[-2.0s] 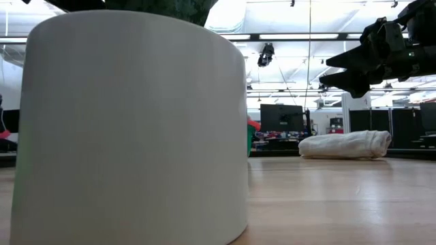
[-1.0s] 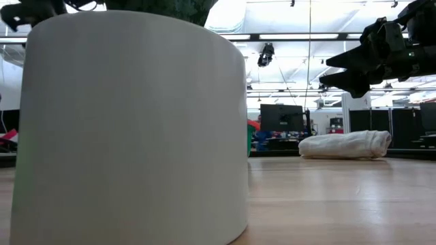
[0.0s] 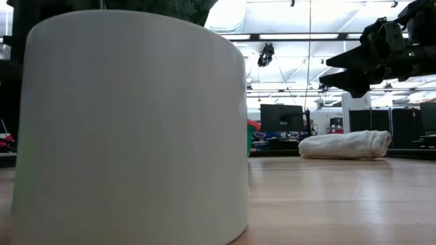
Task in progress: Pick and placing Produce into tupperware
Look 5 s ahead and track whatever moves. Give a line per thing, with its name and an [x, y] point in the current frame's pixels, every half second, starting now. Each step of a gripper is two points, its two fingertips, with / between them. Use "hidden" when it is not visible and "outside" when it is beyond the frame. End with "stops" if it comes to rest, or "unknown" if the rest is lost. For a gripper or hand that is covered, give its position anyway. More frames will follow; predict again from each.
robot's left gripper: [41, 143]/[27, 144] [31, 153]/[17, 154] [20, 148]/[4, 148] [37, 148]/[23, 148] [36, 152]/[22, 152] [35, 160]/[20, 161] [28, 161]/[27, 161] [46, 131]/[46, 131] [111, 46]/[111, 46] outside outside

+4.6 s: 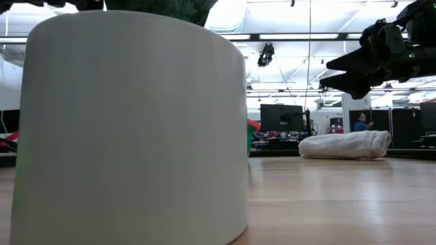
robot's left gripper: outside outside [127, 19]/[127, 19] [121, 34]/[121, 34] [133, 37]/[133, 37] [151, 41]/[151, 41] [176, 67]/[176, 67] [194, 83]/[194, 83] [205, 96]/[205, 96] [207, 107]/[207, 107] [201, 111]/[201, 111]

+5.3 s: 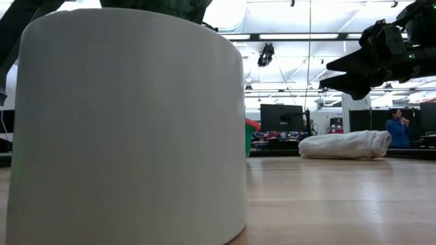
robot's left gripper: [198, 112]/[198, 112] [199, 111]/[199, 111] [200, 111]/[199, 112] [205, 86]/[203, 87] outside outside outside outside outside outside outside
robot's right gripper: [325, 69]/[319, 84] [325, 70]/[319, 84] [325, 70]/[319, 84] [325, 69]/[319, 84] [326, 70]/[319, 84] [326, 70]/[319, 84] [325, 69]/[319, 84] [325, 69]/[319, 84] [325, 69]/[319, 84] [327, 79]/[322, 95] [327, 79]/[322, 95]

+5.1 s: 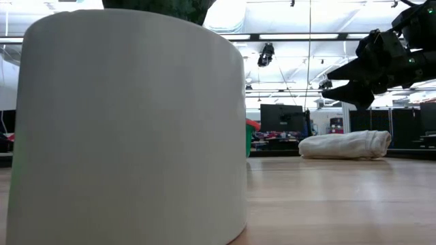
pinkish-red produce: hidden hidden hidden hidden hidden hidden hidden hidden [1, 46] [60, 34] hidden
robot's left gripper: outside outside outside outside outside outside outside outside outside [83, 21]/[76, 8] [131, 28]/[132, 26]
robot's right gripper: [327, 79]/[322, 95] [329, 88]/[325, 103] [331, 93]/[326, 107] stops

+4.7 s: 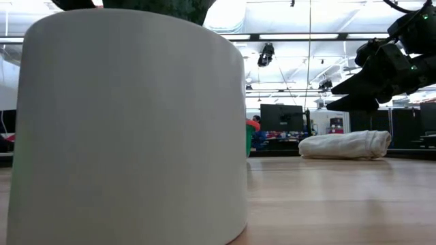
robot's left gripper: [104, 22]/[102, 15] [147, 35]/[148, 33] [172, 53]/[173, 52] [182, 76]/[183, 75] [183, 95]/[184, 93] [187, 109]/[188, 108] [184, 115]/[185, 114] [184, 115]/[185, 114] [184, 131]/[185, 130] [184, 130]/[185, 129] [180, 129]/[184, 127]

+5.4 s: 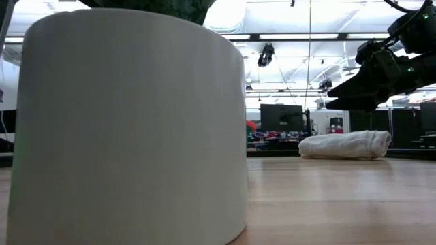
robot's left gripper: [181, 121]/[185, 117] [194, 46]/[190, 30] outside outside outside outside outside outside outside outside outside

